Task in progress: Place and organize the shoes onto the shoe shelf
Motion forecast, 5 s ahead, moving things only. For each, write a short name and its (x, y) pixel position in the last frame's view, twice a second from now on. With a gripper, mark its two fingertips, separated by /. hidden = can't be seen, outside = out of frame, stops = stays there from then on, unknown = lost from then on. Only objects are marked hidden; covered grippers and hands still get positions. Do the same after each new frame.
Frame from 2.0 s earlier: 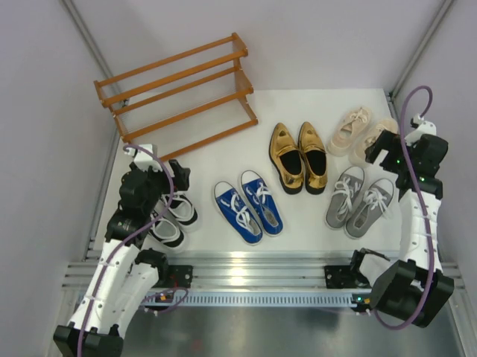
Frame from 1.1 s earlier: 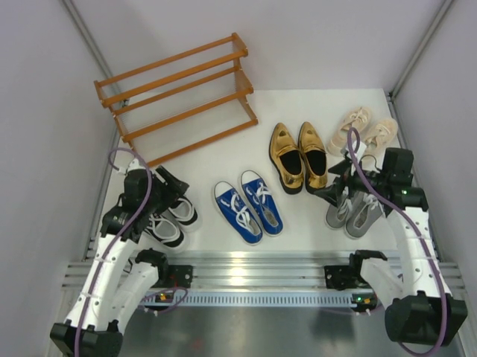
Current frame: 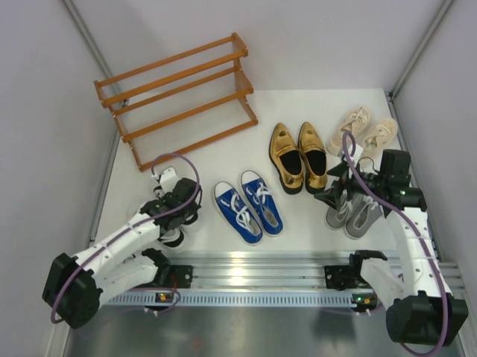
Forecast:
black and white sneaker: (175, 203) (176, 191) (177, 157) (174, 148) (171, 139) (171, 137) stops
left gripper: (191, 213)/(185, 216) (191, 201)/(187, 204) (192, 171)/(188, 174) (186, 159)/(181, 161) (180, 148)/(176, 150) (181, 146)/(177, 148) (181, 141)/(176, 144) (183, 143)/(175, 147) (187, 145)/(172, 153) (175, 158)/(150, 165) (156, 177)/(119, 181)
right gripper: (328, 172)/(314, 196) (328, 172)/(314, 196) (328, 172)/(315, 196) (328, 172)/(315, 196) (328, 172)/(315, 196) (328, 173)/(315, 197) (328, 173)/(315, 198) (328, 173)/(315, 198) (328, 174)/(315, 199) (284, 185)/(278, 211) (218, 202)/(223, 228)

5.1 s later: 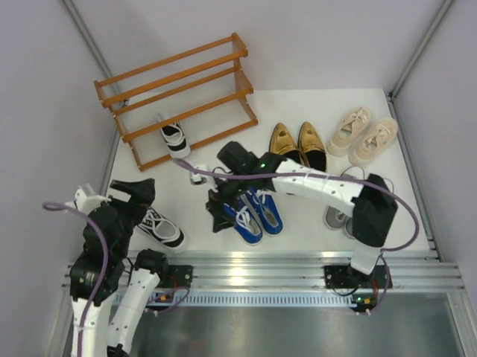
black and white sneaker: (157, 225) (157, 225) (158, 223) (170, 215) (202, 179) (245, 162) (257, 155) (254, 156) (250, 170) (255, 192) (263, 204)
left gripper: (153, 180)/(114, 183) (140, 189)/(97, 201) (134, 194)/(87, 213) (152, 193)/(105, 204) (194, 183)/(149, 177) (249, 179)/(213, 158) (273, 174)/(240, 150) (270, 175)/(244, 154) (264, 191)/(248, 177) (260, 218)/(248, 205) (264, 232)/(253, 219)
right gripper: (209, 205)/(215, 231) (167, 209)/(180, 232) (166, 217)/(174, 227) (185, 205)/(189, 209) (221, 170)/(224, 174) (262, 160)/(263, 164) (273, 158)/(274, 162) (273, 160)/(274, 165) (279, 167)/(273, 181) (274, 167)/(272, 181) (267, 156)/(264, 174)

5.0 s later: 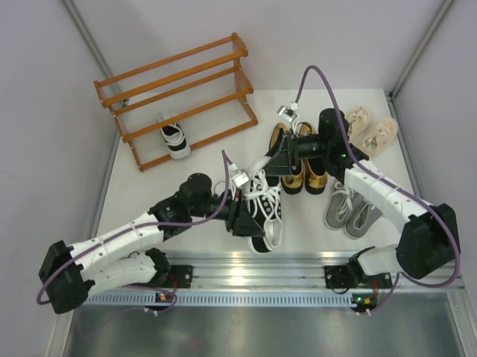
black and white sneaker: (264, 205) (266, 203) (279, 187) (293, 170) (296, 167) (296, 167) (295, 168) (291, 174) (276, 188) (244, 190) (208, 181)
left gripper: (265, 233)/(253, 220) (266, 231)/(255, 219) (268, 214)/(253, 198) (270, 197)/(250, 177) (274, 192)/(257, 173) (276, 192)/(265, 175) (273, 191)/(267, 181) (264, 195)/(261, 190) (246, 204)/(243, 199) (219, 207)/(216, 203) (195, 205)/(191, 202)
right gripper: (267, 155)/(264, 173) (275, 154)/(269, 170) (291, 147)/(287, 160) (308, 140)/(305, 149) (311, 138)/(308, 147) (310, 139)/(307, 147) (309, 140)/(306, 148) (304, 143)/(310, 152) (304, 146)/(319, 156) (310, 149)/(327, 161) (315, 153)/(333, 165)

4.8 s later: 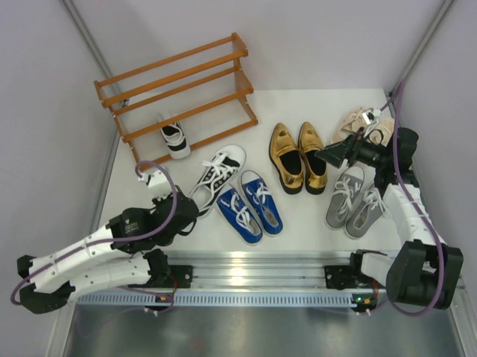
black and white sneaker: (215, 181) (194, 181) (189, 178) (176, 174) (166, 171) (159, 169) (156, 161) (154, 155) (152, 151) (151, 148) (150, 145)
left gripper: (198, 206)/(195, 203) (187, 203)/(183, 201) (180, 199)/(175, 196) (172, 196)/(168, 195) (165, 194)/(160, 193) (162, 192)/(157, 191) (159, 183)/(154, 183) (158, 176)/(153, 177) (157, 170)/(153, 172) (158, 166)/(153, 167) (158, 161)/(154, 163)
right gripper: (315, 153)/(332, 164) (317, 153)/(335, 165) (318, 153)/(336, 165) (318, 153)/(336, 165) (319, 153)/(337, 165) (320, 153)/(338, 165) (322, 153)/(340, 165) stops

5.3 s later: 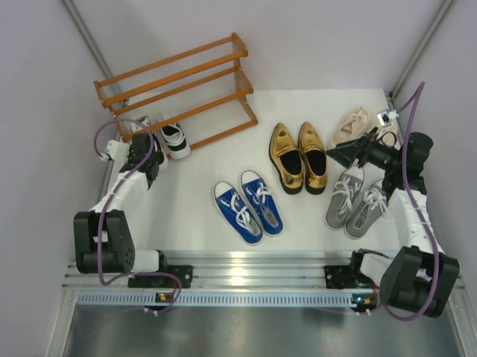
gold loafer: (313, 158) (313, 158) (313, 158) (313, 158) (313, 158) (313, 158) (313, 158) (313, 158) (313, 158) (312, 158) (302, 152)
left gripper: (158, 159)/(154, 161) (159, 156)/(155, 157) (160, 154)/(155, 156) (160, 151)/(153, 154) (161, 144)/(150, 149) (162, 137)/(148, 143) (172, 143)/(148, 141) (183, 157)/(152, 149) (190, 171)/(159, 162) stops
right gripper: (326, 152)/(344, 165) (326, 152)/(344, 165) (327, 152)/(345, 165) (328, 152)/(346, 166) (329, 152)/(347, 166) (329, 152)/(347, 166) (326, 153)/(345, 166) (321, 154)/(338, 164) (318, 155)/(331, 159) (322, 161)/(329, 162) (319, 159)/(323, 157)

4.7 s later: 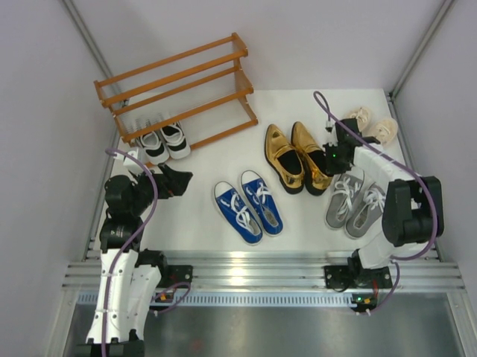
gold loafer: (312, 158) (297, 148) (282, 139) (263, 133) (244, 127) (234, 121) stops
right gripper: (324, 164)/(329, 164) (317, 156)/(321, 154) (305, 148)/(308, 145) (283, 140)/(287, 138) (262, 132)/(266, 130) (250, 127)/(254, 125) (247, 125)/(251, 123) (245, 124)/(249, 121) (242, 121)/(250, 118) stops

